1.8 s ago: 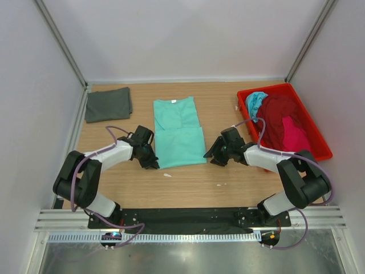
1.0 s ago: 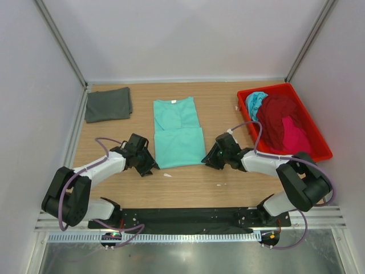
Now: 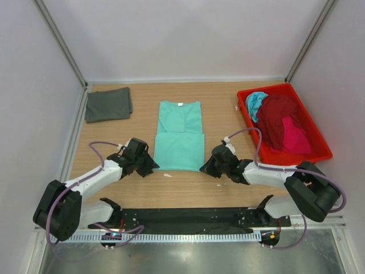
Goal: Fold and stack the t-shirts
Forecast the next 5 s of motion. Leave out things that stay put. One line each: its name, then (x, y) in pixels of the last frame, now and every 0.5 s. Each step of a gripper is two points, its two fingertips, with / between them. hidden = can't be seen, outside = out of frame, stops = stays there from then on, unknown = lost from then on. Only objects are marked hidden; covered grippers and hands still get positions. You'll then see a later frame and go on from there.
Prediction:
teal t-shirt: (180, 137) (181, 140) (180, 140) (181, 140) (181, 140) (181, 141) (180, 142) (181, 139) (181, 130) (181, 119) (182, 108)
robot's left gripper: (153, 170)/(157, 166) (150, 173)/(155, 169) (153, 171)/(153, 171) (151, 170)/(154, 168) (152, 174)/(157, 170) (156, 171)/(157, 170) (157, 172)/(157, 172) (159, 161)/(159, 161) (158, 136)/(158, 136) (160, 115)/(160, 115) (161, 101)/(161, 101)
robot's right gripper: (201, 169)/(201, 169) (201, 174)/(201, 174) (202, 172)/(202, 172) (204, 171)/(204, 171) (204, 172)/(204, 172) (205, 173)/(205, 173) (206, 170)/(206, 170) (206, 160)/(206, 160) (203, 135)/(203, 135) (203, 118)/(203, 118) (201, 105)/(201, 105)

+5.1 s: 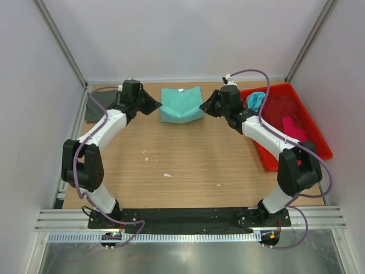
teal t-shirt: (182, 105) (186, 117) (190, 128) (194, 140) (193, 128) (196, 116) (199, 113) (200, 114) (201, 115) (201, 119) (199, 127)
robot's left gripper: (161, 104)/(161, 104) (167, 145)/(167, 145) (168, 171)/(168, 171) (170, 143)/(170, 143) (176, 107)/(176, 107) (187, 90)/(189, 87) (169, 94)/(173, 91) (175, 112)/(180, 111) (175, 113)/(180, 111) (179, 117)/(179, 117) (177, 133)/(177, 133)
robot's right gripper: (202, 107)/(202, 107) (213, 149)/(213, 149) (218, 173)/(218, 173) (217, 152)/(217, 152) (218, 118)/(218, 118) (220, 111)/(223, 112) (218, 104)/(228, 108) (218, 104)/(229, 108) (222, 106)/(232, 111) (215, 127)/(224, 132) (219, 142)/(219, 142)

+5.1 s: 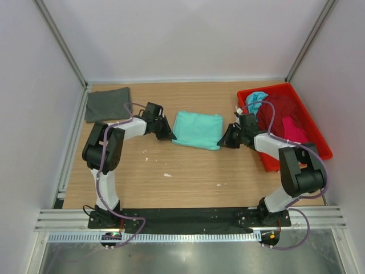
teal t-shirt: (198, 130) (195, 137) (194, 140) (196, 136) (196, 136) (196, 136) (196, 136) (196, 137) (198, 137) (196, 136) (175, 124)
robot's left gripper: (176, 138)/(176, 138) (164, 144)/(170, 141) (175, 126)/(179, 124) (170, 122)/(174, 120) (168, 121)/(173, 118) (171, 128)/(174, 126) (173, 128)/(173, 128) (169, 131)/(175, 127) (175, 137)/(180, 135) (176, 135)/(176, 135) (158, 114)/(158, 114)
robot's right gripper: (218, 144)/(219, 144) (218, 146)/(227, 149) (214, 126)/(222, 127) (217, 124)/(218, 124) (214, 115)/(224, 117) (216, 140)/(225, 143) (219, 148)/(221, 149) (218, 140)/(225, 143) (220, 137)/(227, 139) (221, 135)/(228, 137) (220, 132)/(228, 134)

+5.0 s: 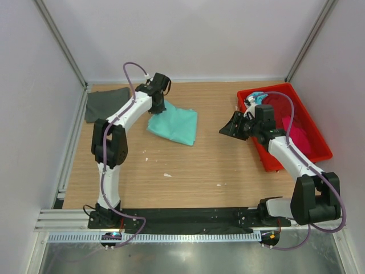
teal t-shirt: (173, 123) (144, 108) (134, 105) (121, 101) (114, 98) (109, 99) (106, 105) stops
robot's left gripper: (157, 113)/(157, 113) (129, 98)/(129, 98) (118, 94)/(118, 94) (108, 86)/(108, 86) (103, 80)/(103, 80) (89, 87)/(89, 87) (87, 101)/(95, 99) (106, 104)/(115, 100) (121, 107)/(130, 104) (130, 111)/(138, 109) (152, 116)/(162, 115)
robot's right gripper: (220, 131)/(227, 134) (218, 128)/(225, 130) (217, 126)/(223, 129) (217, 125)/(223, 128) (216, 125)/(223, 128) (216, 126)/(223, 129) (214, 127)/(221, 129) (193, 119)/(201, 120) (193, 120)/(201, 121) (194, 121)/(201, 122) (200, 124)/(213, 125)

